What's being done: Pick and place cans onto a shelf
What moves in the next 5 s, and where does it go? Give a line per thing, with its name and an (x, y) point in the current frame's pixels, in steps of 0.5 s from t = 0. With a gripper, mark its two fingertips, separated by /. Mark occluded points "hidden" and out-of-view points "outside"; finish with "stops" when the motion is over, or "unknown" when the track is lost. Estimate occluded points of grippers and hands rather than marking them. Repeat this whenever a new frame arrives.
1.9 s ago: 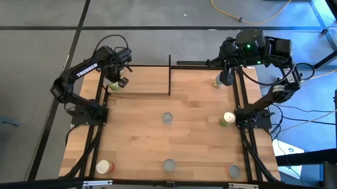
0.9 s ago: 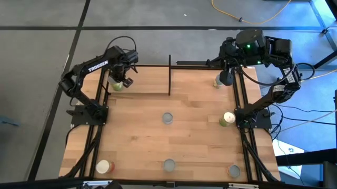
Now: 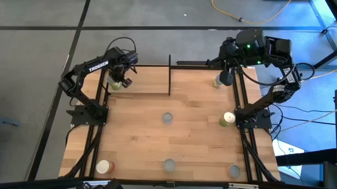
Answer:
robot's left gripper: (117, 82)/(117, 82) (117, 82)/(118, 83) (115, 81)/(117, 82) (129, 73)/(130, 74) (128, 83)/(129, 84) (122, 80)/(123, 81) stops
robot's right gripper: (208, 64)/(208, 64) (208, 64)/(208, 64) (208, 64)/(208, 64) (214, 63)/(214, 63) (219, 90)/(219, 89) (227, 111)/(227, 110) (228, 123)/(230, 122) (227, 122)/(228, 121) (225, 121)/(226, 120) stops

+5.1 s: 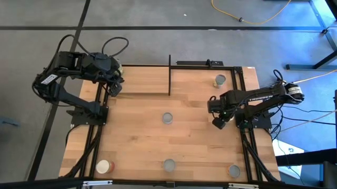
green and cream can: (226, 118) (217, 111) (199, 104) (180, 104) (174, 105) (176, 105) stops
robot's left gripper: (123, 80)/(124, 81) (123, 80)/(124, 81) (123, 80)/(124, 81) (123, 80)/(124, 81) (123, 80)/(124, 81) (123, 80)/(124, 81) (123, 80)/(124, 81) (123, 80)/(124, 81) (123, 80)/(124, 81) (123, 80)/(124, 82) (137, 89)/(137, 91)
robot's right gripper: (224, 119)/(224, 119) (219, 113)/(219, 113) (203, 102)/(203, 102) (182, 103)/(182, 103) (177, 104)/(177, 104) (177, 108)/(177, 108) (175, 108)/(175, 108) (176, 109)/(176, 109) (176, 109)/(176, 108) (173, 109)/(173, 106) (185, 98)/(185, 95)

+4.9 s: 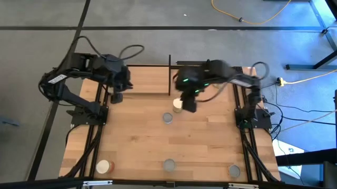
robot's left gripper: (132, 86)/(132, 88) (162, 99)/(161, 100) (175, 108)/(174, 109) (178, 108)/(177, 110) (179, 106)/(178, 108) (177, 108)/(176, 110) (178, 107)/(178, 107) (180, 104)/(180, 104) (173, 87)/(173, 87) (163, 76)/(163, 76) (158, 69)/(158, 69)
robot's right gripper: (181, 101)/(181, 98) (202, 89)/(202, 86) (211, 90)/(210, 86) stops

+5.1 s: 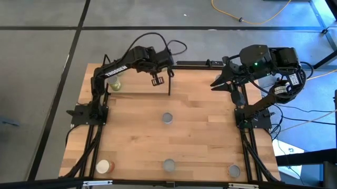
green and cream can: hidden hidden hidden (141, 67) (133, 68) (131, 67) (131, 67) (132, 69) (132, 69) (127, 68) (128, 67)
robot's left gripper: (157, 67)/(157, 68) (153, 61)/(153, 61) (149, 62)/(149, 62) (142, 68)/(142, 68) (134, 68)/(134, 68) (132, 67)/(132, 67) (133, 66)/(133, 66) (134, 68)/(134, 68) (133, 68)/(133, 68) (129, 70)/(129, 70) (131, 71)/(131, 71)

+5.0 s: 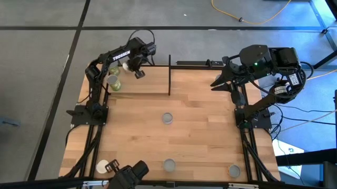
robot's left gripper: (131, 71)/(131, 71) (131, 70)/(131, 70) (130, 70)/(130, 70) (131, 70)/(131, 70) (131, 70)/(131, 70) (131, 70)/(131, 71) (137, 66)/(137, 66) (139, 68)/(139, 68) (134, 67)/(134, 67) (143, 69)/(143, 69) (142, 92)/(142, 92)
robot's right gripper: (211, 90)/(210, 87) (211, 90)/(210, 87) (211, 90)/(210, 86) (211, 90)/(210, 86) (211, 90)/(210, 87) (211, 90)/(210, 87) (211, 90)/(210, 87) (211, 90)/(210, 87) (211, 90)/(210, 87) (212, 91)/(211, 87) (208, 97)/(207, 93)

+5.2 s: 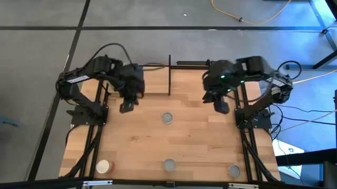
robot's left gripper: (138, 105)/(138, 105) (123, 131)/(123, 131) (108, 149)/(109, 149) (105, 159)/(106, 160) (110, 168)/(111, 168) (108, 170)/(109, 171) stops
robot's right gripper: (203, 103)/(203, 100) (197, 115)/(196, 112) (196, 116)/(195, 114) (194, 116)/(192, 113) (193, 116)/(192, 113) (193, 116)/(191, 113) stops

